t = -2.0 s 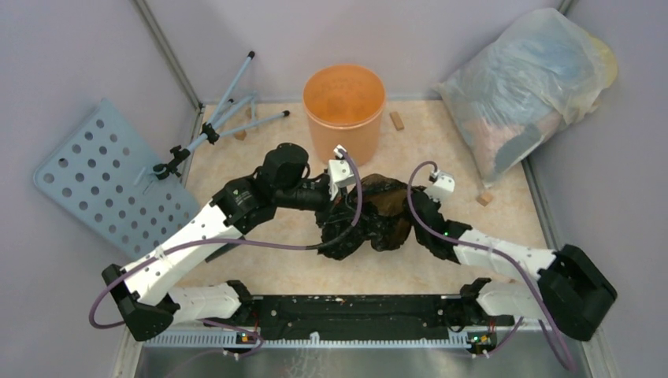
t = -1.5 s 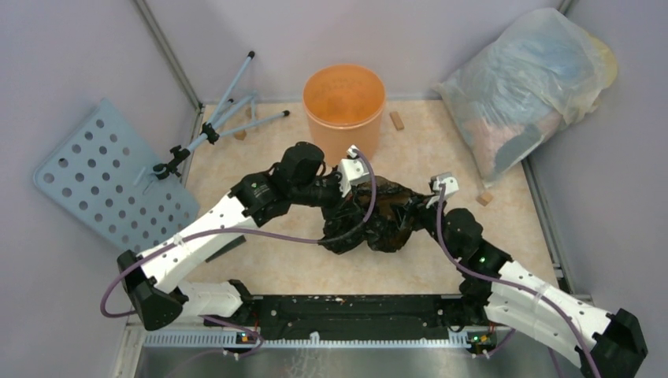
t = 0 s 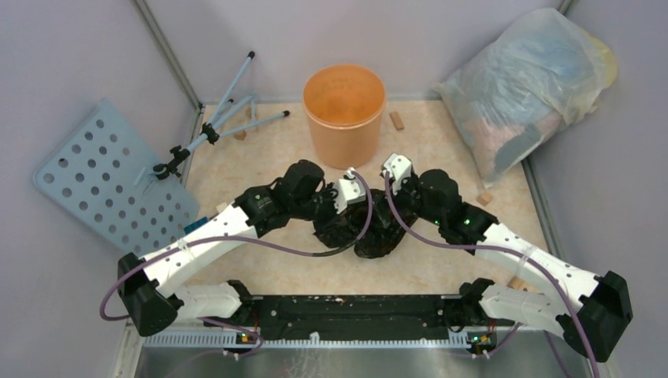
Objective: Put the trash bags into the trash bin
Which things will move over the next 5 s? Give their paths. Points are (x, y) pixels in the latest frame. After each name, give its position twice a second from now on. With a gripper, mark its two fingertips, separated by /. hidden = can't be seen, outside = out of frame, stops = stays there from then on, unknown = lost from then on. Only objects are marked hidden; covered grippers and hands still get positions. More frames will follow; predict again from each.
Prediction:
black trash bag: (366, 222) (368, 222) (368, 223) (368, 223) (368, 223) (368, 223) (369, 222) (370, 213) (372, 210) stops
robot's left gripper: (346, 223)/(346, 223) (341, 214)/(348, 230) (303, 194)/(322, 207) (289, 216)/(307, 210) (296, 225)/(306, 212) (310, 230)/(319, 218) (316, 223)/(316, 223) (312, 203)/(312, 203) (300, 175)/(313, 165) (308, 213)/(321, 215) (327, 227)/(338, 233)
robot's right gripper: (368, 205)/(388, 181) (370, 198)/(370, 197) (377, 189)/(377, 189) (377, 190)/(377, 189) (377, 190)/(377, 189) (376, 191)/(376, 190) (378, 192)/(378, 191) (395, 182)/(395, 182) (400, 176)/(401, 176) stops

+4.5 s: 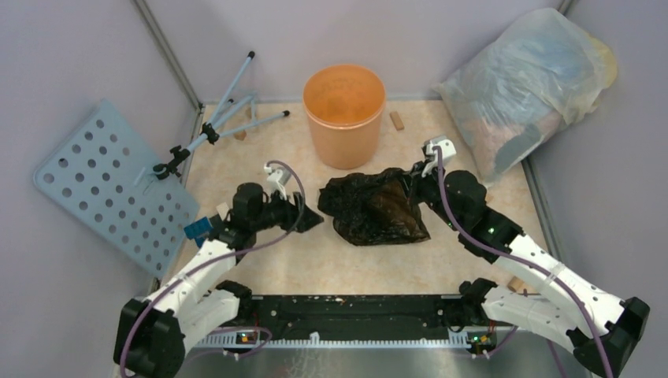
black trash bag: (375, 208) (375, 208) (378, 207) (384, 205) (391, 203) (378, 212) (373, 211) (361, 223) (361, 226) (359, 222) (355, 208)
robot's left gripper: (310, 215)/(323, 219) (326, 226)/(338, 232) (338, 224)/(341, 226) (338, 217)/(338, 217) (334, 201)/(334, 201) (333, 204)/(333, 204) (337, 186)/(337, 186) (337, 187)/(337, 187) (340, 191)/(340, 191) (343, 184)/(343, 184) (347, 168)/(347, 168)
robot's right gripper: (398, 173)/(398, 173) (396, 174)/(397, 174) (396, 175)/(396, 175) (428, 161)/(428, 161) (451, 156)/(455, 156) (404, 187)/(429, 176) (405, 190)/(421, 179) (372, 208)/(372, 207) (351, 215)/(351, 215) (357, 224)/(357, 224) (363, 227)/(364, 226)

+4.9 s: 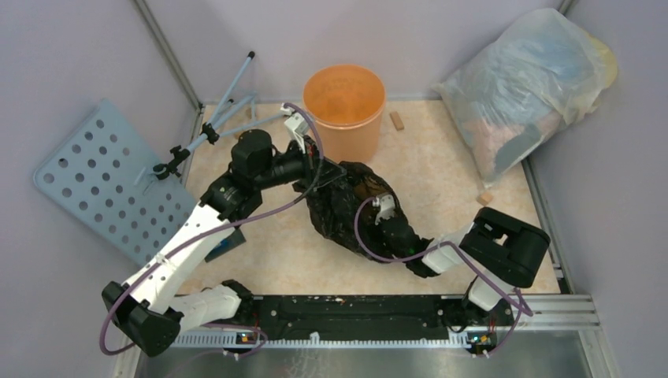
black trash bag: (354, 209) (361, 204) (359, 206) (362, 214) (366, 219) (363, 221) (355, 217) (351, 213) (374, 204) (393, 205) (385, 210)
robot's left gripper: (346, 171)/(346, 171) (345, 168)/(345, 168) (349, 181)/(349, 181) (350, 185)/(350, 185) (350, 188)/(350, 188) (354, 194)/(354, 194) (358, 192)/(358, 192) (377, 189)/(377, 189) (418, 191)/(418, 191) (407, 198)/(407, 198) (400, 193)/(400, 193)
robot's right gripper: (363, 227)/(363, 227) (369, 225)/(369, 225) (366, 220)/(367, 220) (359, 218)/(360, 217) (353, 218)/(354, 216) (337, 216)/(338, 216) (339, 215)/(339, 215) (331, 215)/(332, 214) (351, 205)/(351, 205) (375, 197)/(375, 197) (369, 198)/(369, 198)

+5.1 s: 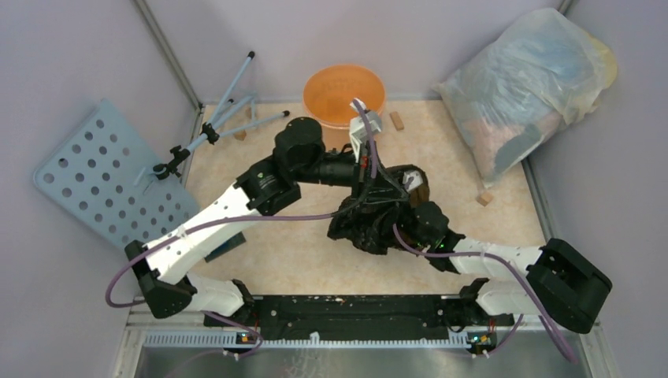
black trash bag: (382, 211) (398, 211) (396, 205) (386, 202) (375, 200) (359, 203) (349, 204) (345, 200) (339, 200) (330, 203) (348, 193)
robot's left gripper: (408, 196)/(408, 196) (409, 213)/(409, 213) (367, 201)/(367, 201) (353, 195)/(353, 195) (325, 169)/(325, 169) (327, 168)/(327, 168) (321, 168)/(321, 168) (321, 168)/(321, 168) (319, 169)/(319, 169) (315, 172)/(315, 172) (311, 174)/(311, 174)
robot's right gripper: (363, 196)/(363, 196) (376, 188)/(376, 188) (401, 183)/(402, 183) (375, 193)/(396, 186) (377, 196)/(398, 192) (388, 189)/(411, 184) (395, 209)/(421, 206) (394, 212)/(416, 211) (384, 202)/(403, 203) (370, 191)/(378, 192) (393, 167)/(393, 168)

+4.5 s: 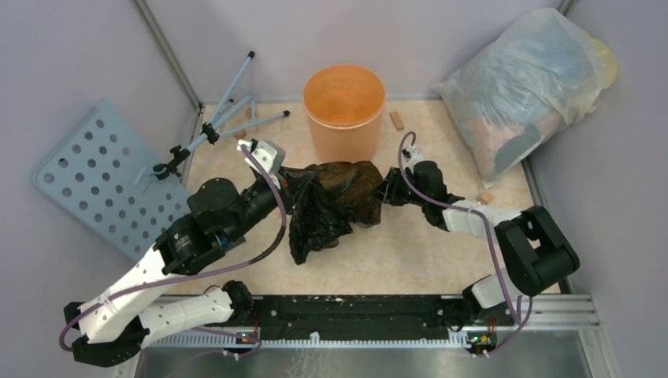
black trash bag: (330, 204) (350, 192) (370, 181) (380, 182) (379, 198) (385, 203) (386, 206) (384, 206) (377, 202) (371, 200) (364, 192)
robot's left gripper: (314, 172)/(314, 172) (311, 173)/(311, 173) (320, 173)/(322, 174) (297, 166)/(327, 181) (340, 165)/(342, 167) (378, 199)/(385, 211) (362, 192)/(386, 212) (369, 193)/(369, 193) (350, 174)/(350, 174) (343, 174)/(343, 174) (333, 160)/(334, 160)
robot's right gripper: (371, 192)/(377, 192) (396, 164)/(397, 164) (428, 156)/(428, 156) (423, 155)/(423, 156) (419, 153)/(419, 153) (402, 149)/(403, 149) (393, 152)/(394, 152) (396, 160)/(398, 160) (390, 185)/(416, 178) (406, 183)/(412, 181) (411, 168)/(412, 168)

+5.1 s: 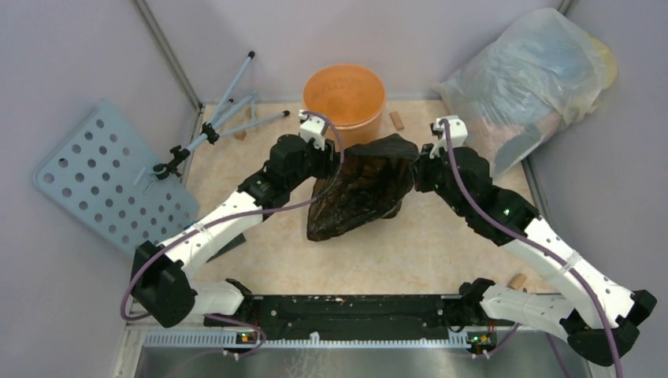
black trash bag: (362, 187) (373, 187) (373, 188) (373, 190) (376, 193) (381, 202) (384, 205) (378, 199) (373, 193) (392, 195) (406, 207)
robot's left gripper: (327, 154)/(340, 158) (308, 151)/(336, 160) (343, 180)/(343, 180) (366, 200)/(366, 200) (380, 199)/(380, 199) (380, 206)/(380, 206) (385, 215)/(385, 215) (384, 208)/(384, 208) (384, 207)/(384, 207) (397, 202)/(397, 202) (411, 218)/(411, 218)
robot's right gripper: (411, 163)/(412, 163) (394, 157)/(395, 157) (390, 159)/(390, 159) (387, 158)/(387, 158) (382, 158)/(382, 158) (385, 158)/(386, 158) (390, 157)/(390, 157) (400, 159)/(401, 159) (401, 168)/(402, 168) (388, 170)/(388, 170) (387, 162)/(388, 162)

